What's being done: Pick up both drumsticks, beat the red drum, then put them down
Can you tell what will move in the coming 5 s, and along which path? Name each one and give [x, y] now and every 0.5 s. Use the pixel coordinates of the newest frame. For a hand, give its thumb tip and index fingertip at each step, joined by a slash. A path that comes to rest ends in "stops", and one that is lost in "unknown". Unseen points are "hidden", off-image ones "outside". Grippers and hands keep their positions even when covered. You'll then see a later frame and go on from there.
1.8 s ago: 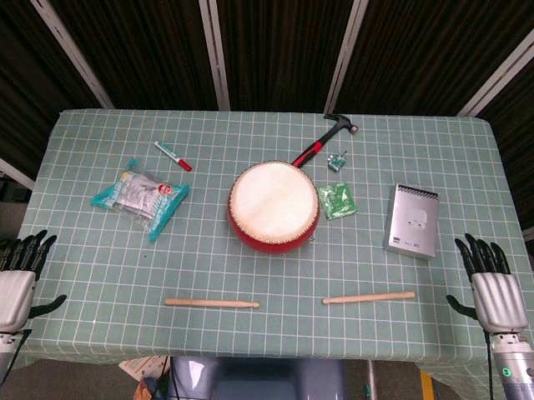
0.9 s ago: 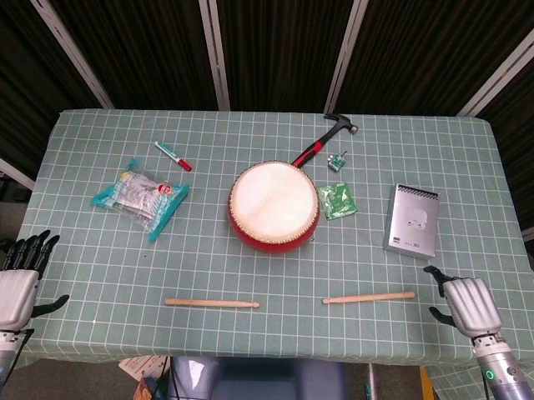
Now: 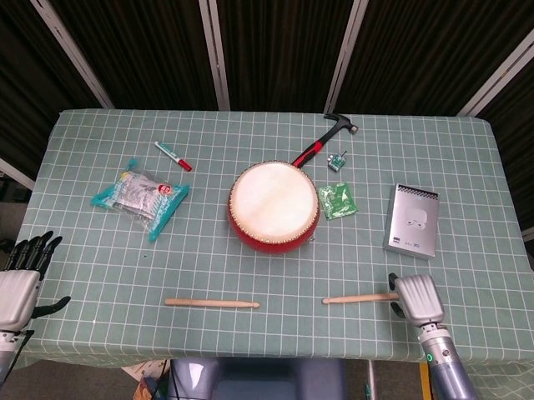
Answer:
wooden drumstick: [369, 298] [369, 298] [369, 298] [369, 297] [370, 295] [372, 294] [374, 293] [373, 291] [373, 284] [377, 278] [381, 275]
left robot hand: [70, 298]/[62, 238] [70, 297]/[62, 237] [70, 297]/[62, 237] [70, 296]/[62, 236] [70, 296]/[62, 236] [70, 296]/[62, 236] [70, 296]/[62, 236] [70, 296]/[62, 236] [70, 295]/[63, 238] [74, 288]/[74, 248] [119, 294]/[120, 267]
right robot hand: [391, 303]/[392, 288] [388, 302]/[388, 288] [387, 302]/[387, 290] [386, 300]/[387, 290] [388, 299]/[388, 290] [393, 298]/[393, 289] [399, 298]/[398, 288] [399, 297]/[400, 287] [402, 292]/[404, 283] [406, 290]/[410, 282] [409, 288]/[413, 280]

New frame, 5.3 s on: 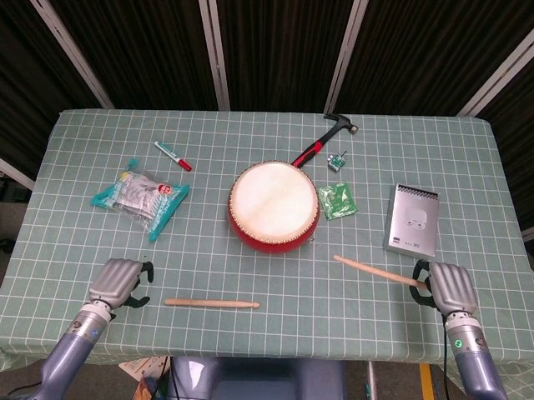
wooden drumstick: [383, 273] [388, 272] [394, 268] [397, 266] [396, 266] [392, 264] [385, 244] [364, 218] [348, 202] [347, 198] [341, 196]
wooden drumstick: [212, 303] [212, 303] [212, 303] [212, 303] [206, 291] [178, 250] [158, 209] [148, 190] [163, 182] [187, 175] [196, 167]
left robot hand: [149, 298]/[150, 280] [170, 305]/[173, 289] [178, 306]/[181, 293] [182, 306]/[183, 296] [174, 291]/[175, 283] [142, 254]/[143, 245] [122, 216]/[120, 207] [113, 199]/[111, 190] [128, 189]/[128, 180] [153, 181]/[153, 172] [161, 173]/[161, 164]
right robot hand: [411, 287]/[415, 278] [415, 286]/[419, 278] [421, 284]/[425, 276] [424, 283]/[427, 275] [423, 283]/[426, 275] [419, 281]/[422, 273] [413, 261]/[417, 252] [392, 232]/[396, 224] [377, 216]/[381, 208] [376, 213]/[379, 204] [369, 211]/[373, 202]

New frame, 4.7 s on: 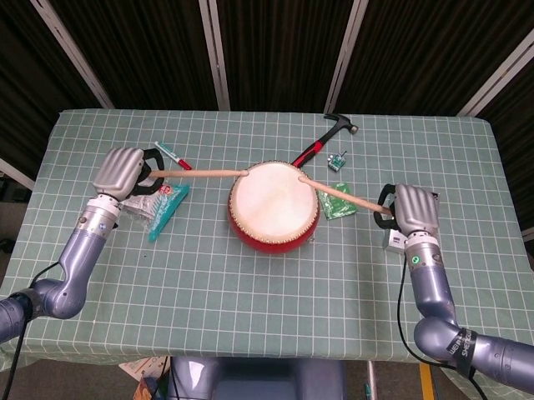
wooden drumstick: [348, 198] [337, 195] [331, 196] [338, 192] [359, 175] [375, 172] [388, 173] [392, 177] [372, 177] [349, 190] [332, 199]
wooden drumstick: [195, 173] [196, 164] [194, 159] [190, 161] [206, 169] [230, 164] [228, 176] [220, 181] [243, 138] [234, 135] [226, 133]
left robot hand: [161, 178]/[161, 169] [161, 171]/[161, 161] [158, 166]/[158, 156] [154, 167]/[154, 158] [169, 171]/[169, 161] [194, 167]/[194, 158] [196, 177]/[197, 168] [188, 183]/[190, 173] [203, 138]/[202, 127] [194, 134]/[193, 125] [187, 132]/[186, 123]
right robot hand: [376, 212]/[380, 204] [366, 210]/[369, 201] [361, 208]/[364, 198] [370, 200]/[372, 191] [391, 190]/[395, 181] [406, 188]/[410, 179] [417, 190]/[421, 181] [421, 195]/[426, 186] [401, 192]/[406, 182] [382, 197]/[383, 187] [367, 200]/[365, 190]

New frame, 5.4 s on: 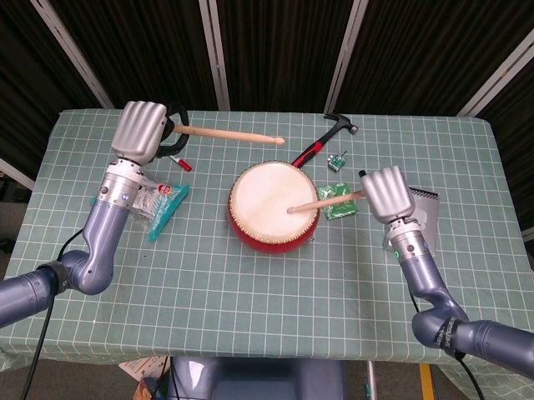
wooden drumstick: [333, 201] [350, 187] [361, 186] [372, 190] [373, 192] [379, 204] [389, 238] [393, 269] [394, 281] stops
wooden drumstick: [225, 134] [237, 148] [248, 157] [221, 188] [227, 173] [220, 188] [187, 229] [184, 257] [193, 268] [198, 273] [199, 274]
left robot hand: [186, 133]/[185, 124] [199, 144]/[199, 135] [209, 154]/[210, 145] [189, 188]/[192, 177] [194, 176]/[194, 167] [182, 184]/[183, 175] [152, 226]/[152, 217] [151, 254]/[152, 246] [161, 266]/[162, 258] [167, 275]/[170, 258] [154, 279]/[160, 241]
right robot hand: [368, 198]/[365, 188] [385, 192]/[385, 182] [395, 193]/[396, 182] [406, 197]/[407, 187] [406, 198]/[408, 188] [413, 213]/[415, 203] [422, 246]/[423, 237] [426, 276]/[426, 267] [426, 288]/[427, 279] [429, 290]/[426, 274] [433, 287]/[429, 256]

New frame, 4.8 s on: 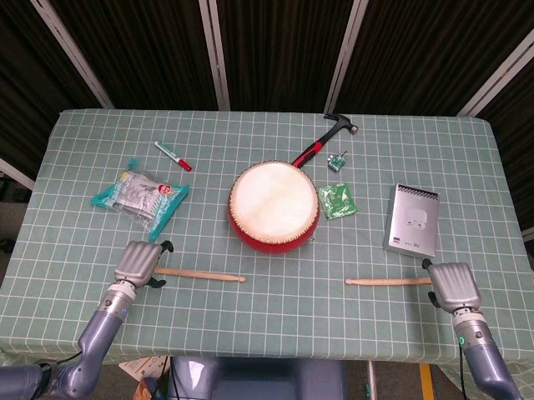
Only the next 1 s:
left robot hand: [165, 282]/[172, 251] [136, 275]/[143, 227] [70, 287]/[65, 228]
right robot hand: [431, 292]/[424, 267] [437, 279]/[436, 239] [446, 285]/[451, 231]

